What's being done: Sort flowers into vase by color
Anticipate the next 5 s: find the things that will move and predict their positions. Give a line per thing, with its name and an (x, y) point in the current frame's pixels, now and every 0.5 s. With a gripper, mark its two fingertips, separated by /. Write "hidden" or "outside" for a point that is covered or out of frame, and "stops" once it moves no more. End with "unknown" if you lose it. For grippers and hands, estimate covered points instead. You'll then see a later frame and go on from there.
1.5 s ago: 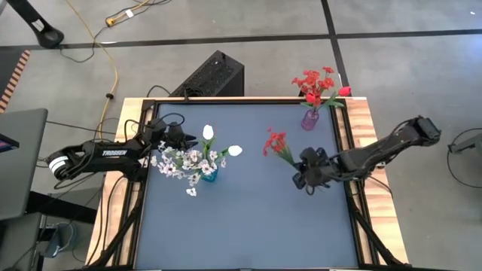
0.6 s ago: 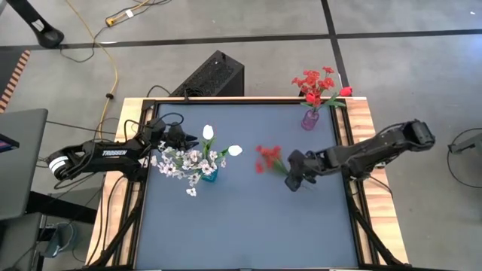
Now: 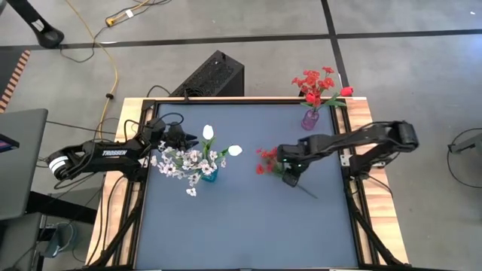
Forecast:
red flower sprig: (280, 170) (277, 169) (273, 169) (297, 146) (334, 120) (337, 112) (331, 109) (331, 106) (339, 103) (333, 101) (326, 100)
robot's right gripper: (289, 176)/(293, 169) (288, 183)/(292, 176) (285, 182)/(286, 182) (298, 153)/(299, 153) (322, 117)/(323, 117) (335, 107)/(336, 107) (315, 114)/(315, 113) (316, 110)/(317, 110) (325, 102)/(326, 102) (323, 95)/(324, 95) (319, 99)/(319, 99)

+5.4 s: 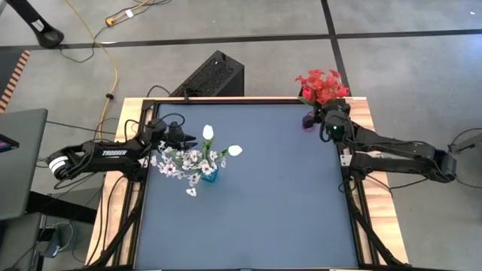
robot's left gripper: (197, 139)/(198, 143) (197, 139)/(198, 143) (197, 139)/(198, 143) (197, 140)/(198, 144) (198, 137)/(200, 141) (194, 135)/(195, 139) (183, 126)/(185, 130) (183, 127)/(185, 131) (184, 129)/(186, 133) stops
robot's right gripper: (316, 103)/(317, 102) (311, 107)/(318, 104) (310, 122)/(318, 116) (303, 146)/(308, 139) (289, 171)/(289, 161) (279, 174)/(279, 166) (281, 161)/(280, 159) (289, 149)/(289, 148) (290, 152)/(290, 152) (290, 159)/(291, 158) (290, 156)/(290, 154)

